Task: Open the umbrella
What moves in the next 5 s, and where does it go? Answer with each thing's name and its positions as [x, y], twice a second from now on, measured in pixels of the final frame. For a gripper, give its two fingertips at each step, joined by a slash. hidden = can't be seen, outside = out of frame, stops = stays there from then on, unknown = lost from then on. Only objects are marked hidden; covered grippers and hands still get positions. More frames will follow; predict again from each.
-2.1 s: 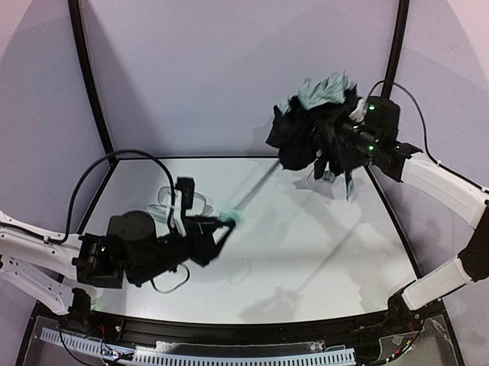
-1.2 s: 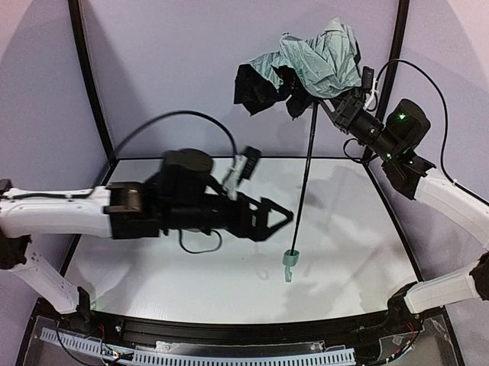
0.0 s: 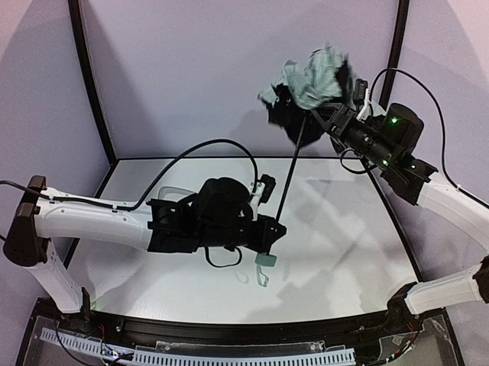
mint and black folding umbrella: [308, 109] [304, 114] [304, 112] [302, 114] [300, 118] [300, 117] [300, 101] [285, 103] [294, 85] [321, 84] [362, 95]
left gripper: [287, 230]/[281, 226] [286, 211]/[281, 208] [287, 208]/[281, 205] [287, 209]/[281, 206] [288, 211]/[282, 207] [289, 211]/[284, 207] [291, 197]/[285, 193] [280, 193]/[275, 189] [294, 174]/[289, 170] [309, 195]/[303, 191] [325, 244]/[319, 239]
right gripper: [318, 105]/[312, 111] [326, 124]/[322, 129] [311, 122]/[318, 142] [299, 111]/[307, 130] [298, 110]/[303, 124] [300, 109]/[302, 115] [303, 95]/[302, 99] [286, 94]/[285, 99] [296, 75]/[294, 80] [316, 70]/[314, 75] [344, 75]/[341, 79]

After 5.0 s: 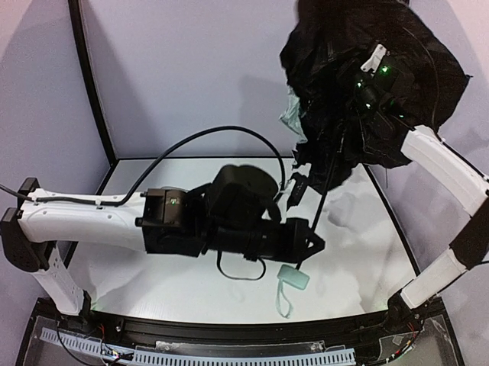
mint and black folding umbrella: [362, 95] [352, 91] [341, 86] [338, 72] [309, 61] [315, 70] [322, 75] [331, 62] [321, 62] [315, 65] [312, 67]
left gripper: [325, 244]/[319, 239] [317, 234]/[309, 230] [310, 223]/[300, 221] [313, 213]/[302, 211] [310, 201]/[299, 200] [317, 207]/[306, 205] [321, 210]/[310, 207] [330, 185]/[322, 182] [320, 177]/[314, 173] [320, 186]/[315, 182] [320, 181]/[315, 177]
right gripper: [344, 75]/[341, 79] [336, 92]/[337, 104] [328, 110]/[333, 129] [330, 94]/[327, 107] [315, 84]/[313, 103] [310, 69]/[310, 88] [315, 72]/[314, 83] [325, 55]/[321, 58] [312, 55]/[308, 58] [316, 58]/[313, 63] [314, 56]/[311, 60]

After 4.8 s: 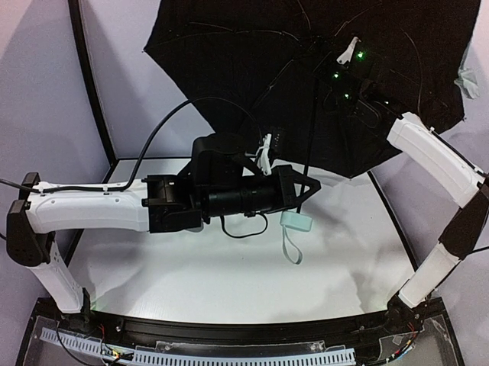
mint and black folding umbrella: [315, 69] [308, 66] [313, 59] [327, 54] [318, 51] [313, 58] [325, 69] [327, 70] [330, 68] [330, 64] [325, 57]
left gripper: [321, 185]/[316, 181] [319, 175]/[314, 171] [303, 192]/[296, 189] [292, 211]/[283, 208] [295, 195]/[285, 193] [305, 196]/[296, 193] [322, 211]/[313, 208] [327, 215]/[318, 212] [330, 216]/[321, 213] [331, 206]/[322, 203] [320, 181]/[313, 178]
right gripper: [318, 58]/[315, 63] [309, 52]/[306, 56] [314, 47]/[310, 51] [325, 63]/[322, 71] [346, 111]/[343, 121] [356, 111]/[351, 117] [356, 91]/[350, 99] [351, 84]/[345, 93] [337, 72]/[332, 82] [335, 61]/[332, 67] [330, 44]/[327, 49]

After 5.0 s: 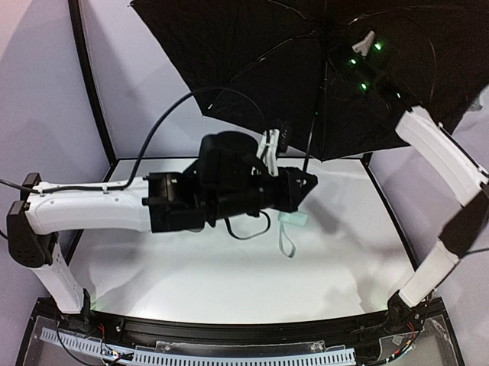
mint and black folding umbrella: [324, 56] [317, 64] [311, 71] [311, 73] [323, 70] [328, 69] [335, 72] [349, 77] [351, 79] stops
left gripper: [318, 179]/[311, 175] [312, 180]/[305, 176] [305, 182]/[299, 177] [298, 193]/[290, 189] [297, 201]/[288, 198] [307, 200]/[298, 197] [313, 204]/[304, 201] [313, 209]/[304, 206] stops
right gripper: [329, 43]/[325, 47] [321, 50]/[318, 55] [313, 57]/[310, 62] [313, 65]/[310, 70] [321, 95]/[317, 102] [342, 117]/[338, 126] [352, 103]/[349, 114] [342, 80]/[340, 91] [344, 79]/[341, 89] [350, 84]/[346, 93] [353, 83]/[349, 90]

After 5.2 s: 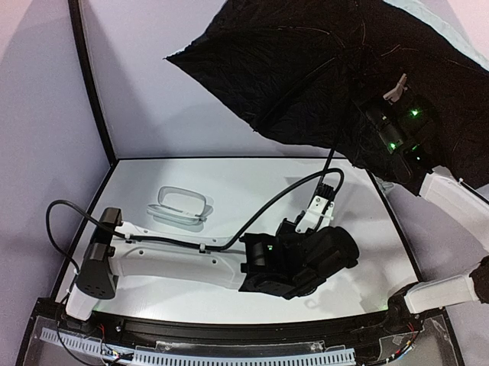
mint and black folding umbrella: [353, 82] [339, 72] [326, 63] [320, 94] [313, 89] [336, 69] [334, 59] [319, 55] [325, 63] stops
left gripper: [313, 213]/[304, 210] [314, 204]/[305, 201] [315, 195]/[306, 192] [314, 216]/[305, 213] [299, 217]/[290, 215] [309, 203]/[300, 201] [308, 200]/[299, 197] [307, 199]/[298, 197] [309, 204]/[300, 202] stops
right gripper: [354, 82]/[350, 88] [342, 68]/[338, 73] [330, 53]/[327, 58] [322, 93]/[319, 98] [312, 99]/[309, 105] [331, 77]/[328, 87] [333, 87]/[330, 98] [339, 60]/[335, 70] [334, 57]/[330, 66] [338, 61]/[333, 68] [335, 58]/[331, 63]

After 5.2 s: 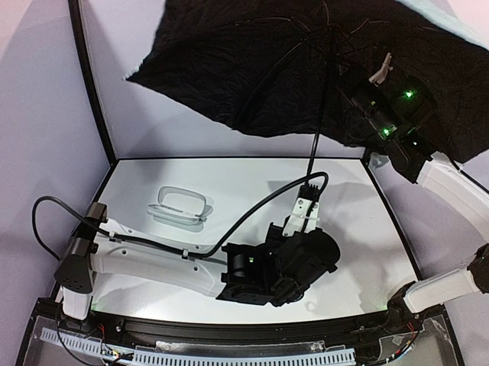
mint and black folding umbrella: [325, 66] [315, 47] [304, 47] [298, 54] [293, 56] [295, 62] [311, 75] [312, 77] [310, 70] [300, 50] [293, 38]
left gripper: [308, 207]/[299, 204] [307, 185]/[298, 183] [307, 177]/[297, 174] [303, 180]/[292, 176] [296, 180]/[286, 178] [294, 186]/[285, 184] [303, 201]/[294, 199] [302, 201]/[293, 199] [303, 194]/[293, 192] [302, 175]/[291, 173] [301, 164]/[290, 162]
right gripper: [334, 56]/[330, 62] [320, 37]/[317, 42] [308, 21]/[305, 26] [309, 43]/[308, 50] [315, 79]/[315, 90] [317, 98]/[318, 111] [313, 74]/[312, 86] [317, 70]/[314, 78] [314, 60]/[310, 65] [301, 38]/[298, 43] [294, 24]/[290, 30]

